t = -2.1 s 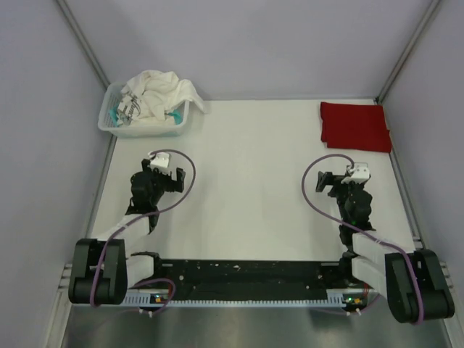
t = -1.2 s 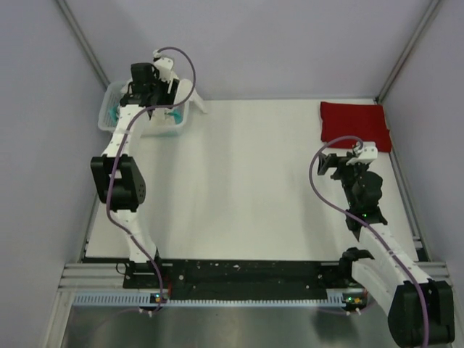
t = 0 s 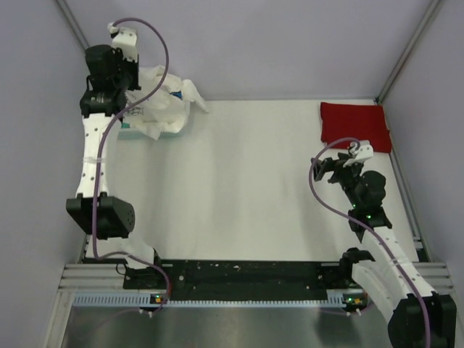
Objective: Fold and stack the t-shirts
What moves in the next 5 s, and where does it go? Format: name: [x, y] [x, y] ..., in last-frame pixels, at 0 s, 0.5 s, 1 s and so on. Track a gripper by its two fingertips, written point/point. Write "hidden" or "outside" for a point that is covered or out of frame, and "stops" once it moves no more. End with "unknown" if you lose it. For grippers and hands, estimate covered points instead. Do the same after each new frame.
white t-shirt with floral print: [154, 104] [177, 145] [223, 176] [221, 174] [221, 174] [223, 172] [226, 168] [245, 159] [293, 187] [256, 197] [239, 187]
robot's left gripper: [136, 71]/[136, 71] [146, 71]/[146, 71] [263, 127]/[264, 128] [208, 118]/[226, 132] [151, 160]/[169, 171] [157, 176]/[170, 188] [167, 178]/[167, 178] [149, 133]/[149, 133] [147, 150]/[147, 150] [172, 157]/[172, 157] [171, 122]/[181, 128]
robot's right gripper: [313, 157]/[338, 153] [291, 159]/[310, 142] [291, 167]/[311, 158] [247, 212]/[264, 195] [213, 229]/[211, 203] [215, 217]/[210, 206] [225, 193]/[225, 193] [306, 123]/[307, 123] [440, 117]/[441, 117] [316, 61]/[317, 60] [281, 94]/[301, 87]

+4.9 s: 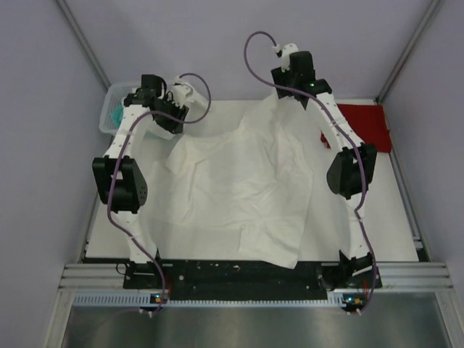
white t-shirt with floral print: [239, 187] [238, 186] [238, 186] [238, 186] [238, 186] [238, 183] [243, 169] [267, 168] [277, 170] [268, 98] [292, 114]
robot's left gripper: [174, 126]/[182, 132] [167, 159]/[173, 174] [145, 193]/[147, 209] [138, 198]/[139, 213] [136, 202]/[136, 202] [145, 202]/[145, 202] [146, 182]/[146, 182] [130, 148]/[130, 148] [140, 127]/[140, 127] [127, 49]/[127, 49] [154, 128]/[154, 128]
robot's right gripper: [280, 88]/[295, 83] [287, 144]/[311, 139] [278, 180]/[297, 177] [286, 192]/[309, 199] [283, 240]/[302, 243] [288, 238]/[288, 238] [298, 181]/[299, 181] [386, 131]/[386, 131] [357, 94]/[357, 94] [377, 18]/[378, 19] [367, 120]/[368, 120]

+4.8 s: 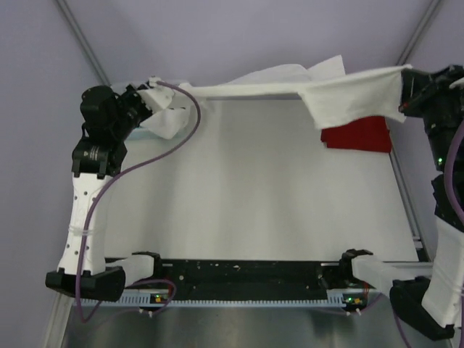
white t-shirt with floral print: [304, 88] [268, 165] [257, 185] [259, 173] [260, 167] [260, 167] [260, 179] [258, 179] [257, 175] stops
robot's left gripper: [142, 92]/[142, 92] [165, 207]/[165, 207] [159, 236]/[159, 236] [168, 190]/[168, 190] [174, 173]/[174, 173] [170, 174]/[170, 174] [154, 205]/[154, 205] [150, 209]/[150, 209] [165, 177]/[165, 177] [169, 168]/[169, 168] [161, 144]/[165, 149]
robot's right gripper: [405, 66]/[406, 66] [328, 212]/[328, 212] [325, 225]/[326, 226] [332, 183]/[332, 183] [342, 169]/[342, 169] [340, 179]/[340, 179] [331, 223]/[331, 224] [339, 220]/[339, 221] [340, 193]/[341, 193] [337, 184]/[338, 185] [339, 169]/[355, 179]

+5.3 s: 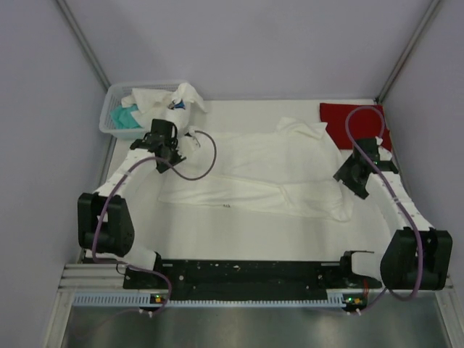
white t-shirt with floral print: [257, 172] [257, 172] [255, 185] [252, 201] [250, 210] [250, 210] [250, 210] [249, 211] [246, 218] [246, 225] [246, 225]
robot's left gripper: [160, 160]/[165, 167] [169, 190]/[171, 200] [166, 197]/[166, 197] [150, 229]/[152, 235] [149, 188]/[158, 203] [142, 158]/[153, 162] [151, 163]/[162, 165] [165, 167]/[165, 167] [160, 168]/[160, 168] [150, 190]/[150, 190] [145, 197]/[149, 203]
robot's right gripper: [341, 181]/[356, 193] [335, 210]/[343, 219] [339, 215]/[339, 216] [334, 238]/[335, 239] [332, 188]/[352, 207] [322, 149]/[336, 157] [306, 153]/[320, 158] [313, 161]/[313, 161] [332, 177]/[333, 177] [338, 209]/[339, 209] [327, 213]/[342, 217]

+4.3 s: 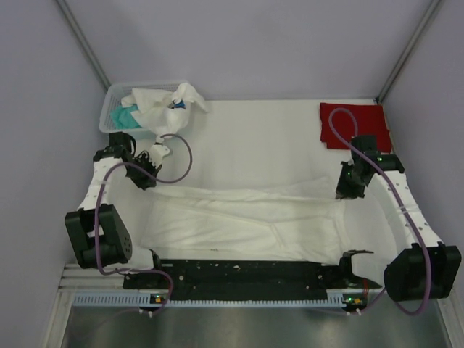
robot's left gripper: [155, 185]/[155, 185] [149, 195]/[150, 196] [148, 193]/[153, 200] [235, 178]/[237, 188] [288, 199]/[291, 206] [292, 197]/[296, 203] [295, 203]/[296, 204] [294, 204]/[294, 204] [282, 214]/[282, 214] [281, 209]/[281, 209] [278, 198]/[278, 198]
robot's right gripper: [339, 197]/[339, 197] [335, 214]/[336, 214] [326, 207]/[344, 212] [316, 199]/[330, 203] [323, 214]/[338, 228] [324, 224]/[336, 237] [326, 230]/[328, 232] [326, 228]/[327, 228] [316, 235]/[316, 235] [321, 214]/[322, 214] [325, 199]/[325, 199]

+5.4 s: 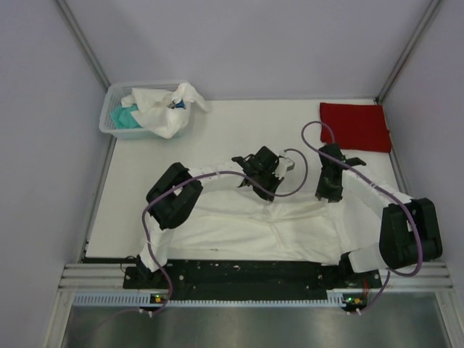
white t-shirt with floral print: [246, 227] [246, 227] [246, 227] [245, 228] [245, 228] [245, 228] [245, 228] [245, 228] [246, 226] [238, 214] [230, 203]
robot's left gripper: [273, 200]/[273, 200] [273, 200]/[273, 200] [273, 200]/[273, 200] [273, 198]/[273, 198] [271, 199]/[276, 206] [280, 203]/[281, 205] [272, 214]/[272, 216] [267, 201]/[268, 206] [191, 197]/[193, 199] [159, 214]/[161, 217] [161, 199]/[164, 202]
robot's right gripper: [321, 199]/[329, 201] [317, 207]/[327, 211] [323, 220]/[323, 220] [324, 231]/[324, 231] [322, 238]/[331, 243] [318, 201]/[319, 201] [321, 210]/[321, 210] [336, 203]/[336, 203] [335, 205]/[335, 206] [293, 142]/[293, 142] [311, 157]/[312, 157]

